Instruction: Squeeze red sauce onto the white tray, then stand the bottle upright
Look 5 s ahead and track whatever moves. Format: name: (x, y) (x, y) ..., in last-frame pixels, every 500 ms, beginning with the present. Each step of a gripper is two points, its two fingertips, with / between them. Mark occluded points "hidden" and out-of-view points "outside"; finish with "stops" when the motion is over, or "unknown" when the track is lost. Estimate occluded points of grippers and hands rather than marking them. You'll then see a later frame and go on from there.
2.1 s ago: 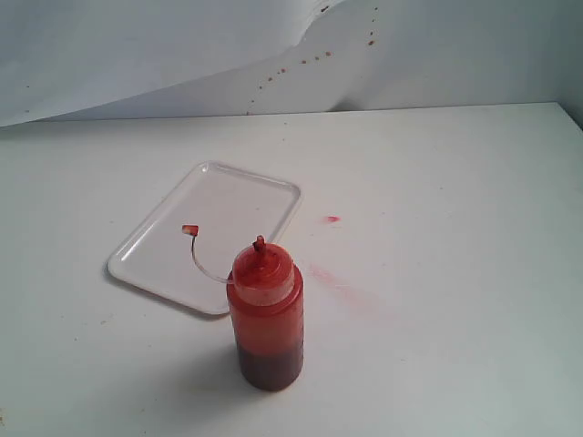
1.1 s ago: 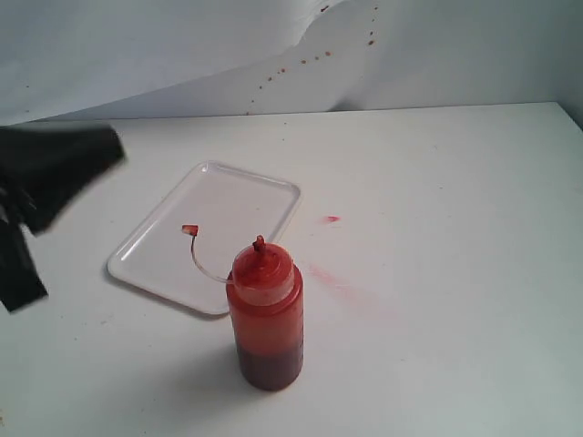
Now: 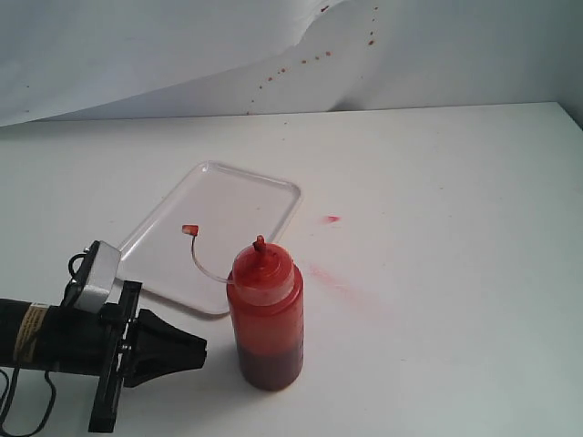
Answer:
red sauce squeeze bottle: (266, 318) (266, 318) (266, 318) (266, 318) (266, 318) (267, 318) (268, 318) (279, 322) (298, 326) (276, 286) (226, 208)
robot's left gripper: (202, 351)/(202, 358) (203, 324)/(203, 383) (203, 324)/(203, 383) (218, 324)/(221, 386) (235, 325)/(239, 393) (251, 318)/(251, 388) (263, 315)/(259, 386) (302, 323)/(290, 393) (315, 327)/(305, 391) (301, 301)/(294, 362) (256, 222)/(254, 286)

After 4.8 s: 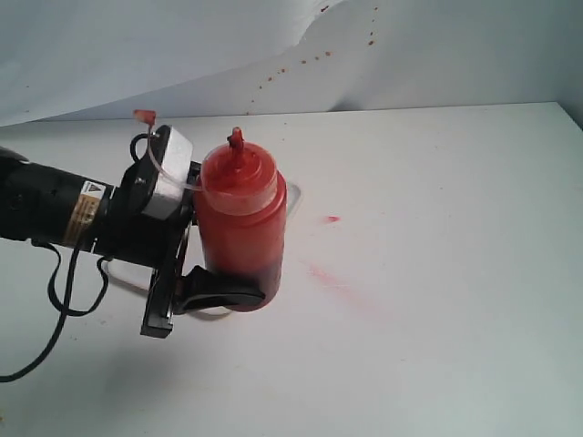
red sauce squeeze bottle: (241, 225) (202, 182) (162, 139) (122, 96) (115, 118) (148, 166) (148, 160) (150, 158) (154, 164) stops
robot's left gripper: (264, 234)/(260, 298) (246, 202)/(250, 265) (187, 127)/(210, 187) (81, 77)/(105, 143) (61, 75)/(69, 142) (106, 112)/(87, 168) (110, 111)/(87, 165) (113, 112)/(89, 165) (124, 116)/(99, 170) (120, 119)/(94, 171) (119, 119)/(93, 171)
robot's right gripper: outside outside outside (566, 86)/(566, 86) (373, 36)/(373, 36) (361, 149)/(418, 96) (256, 191)/(293, 120) (197, 211)/(225, 135) (152, 205)/(178, 129) (151, 197)/(170, 148) (149, 209)/(177, 137)

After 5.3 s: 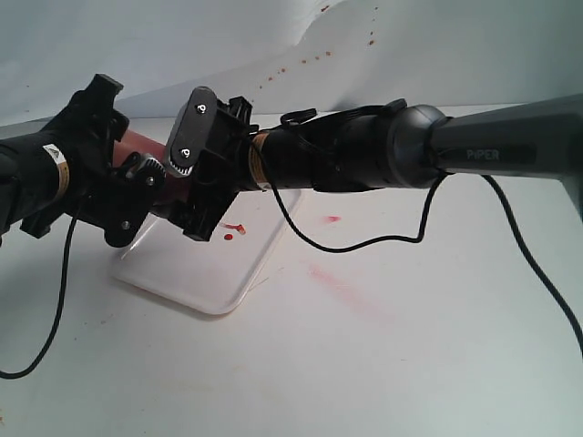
red sauce squeeze bottle: (153, 167) (152, 167) (153, 162) (155, 162) (158, 163) (158, 161) (158, 159) (159, 157) (159, 156) (159, 153) (163, 160)
robot's left gripper: (120, 120)/(93, 171) (120, 120)/(93, 172) (121, 118)/(94, 169) (123, 117)/(96, 168) (129, 119)/(99, 168) (129, 120)/(99, 169) (127, 121)/(100, 172) (124, 115)/(99, 167) (124, 115)/(99, 167) (117, 119)/(98, 174) (113, 143)/(109, 202)
robot's right gripper: (152, 209)/(180, 134) (129, 203)/(165, 131) (121, 189)/(168, 126) (115, 194)/(156, 127) (133, 191)/(159, 141) (134, 191)/(159, 141) (146, 204)/(181, 137) (143, 186)/(169, 136) (144, 187)/(169, 137) (146, 183)/(168, 131) (154, 195)/(168, 141)

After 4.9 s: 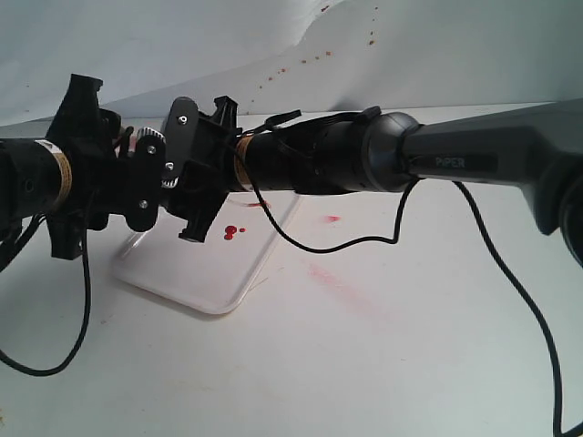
red sauce squeeze bottle: (162, 159) (166, 160) (166, 165) (136, 185) (128, 194) (156, 184) (184, 208) (194, 253) (197, 309) (204, 323) (233, 325)
robot's left gripper: (114, 139)/(106, 198) (112, 144)/(114, 204) (103, 151)/(123, 216) outside/(37, 142) outside outside outside outside outside stops
robot's right gripper: (151, 192)/(167, 139) (161, 193)/(172, 139) (172, 180)/(178, 123) (170, 181)/(165, 124) (170, 187)/(134, 138) (187, 157)/(130, 128) (219, 179)/(158, 168) (201, 220)/(133, 210) (227, 313)/(162, 287) (218, 284)/(151, 257) (290, 306)/(221, 284)

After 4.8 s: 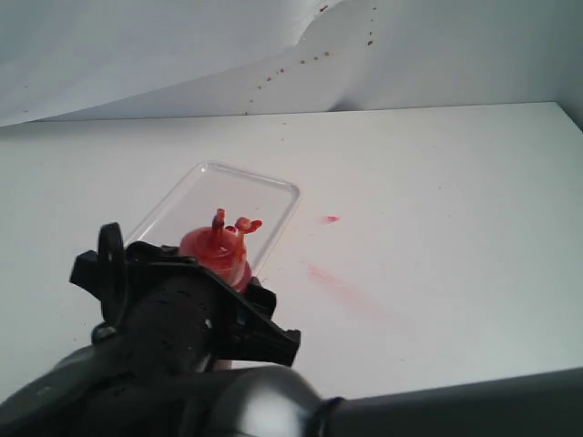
red sauce squeeze bottle: (215, 311) (260, 346) (261, 350) (261, 354) (261, 356) (258, 364) hidden hidden (220, 373) stops
robot's right gripper: (250, 284)/(181, 257) (297, 314)/(229, 292) (298, 318)/(230, 295) (301, 314)/(228, 289) (301, 315)/(229, 285) (310, 328)/(213, 277) (270, 341)/(164, 285) (264, 287)/(164, 190) (350, 65)/outside outside (542, 162)/outside

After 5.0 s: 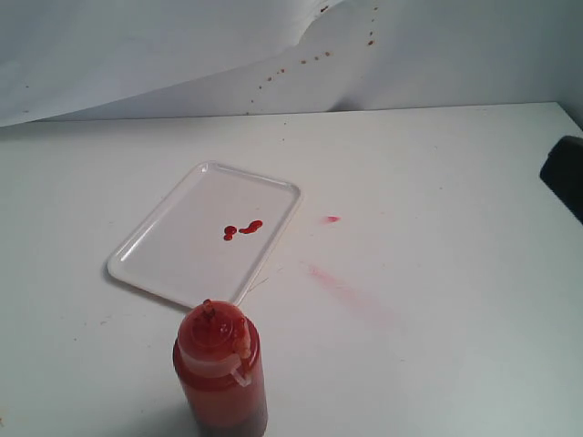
robot's right gripper: (542, 162)/outside (544, 160)/outside (541, 163)/outside (538, 169)/outside (537, 169)/outside (537, 169)/outside (537, 169)/outside (537, 168)/outside (569, 100)/outside (466, 315)/(561, 225) (490, 366)/(581, 298)

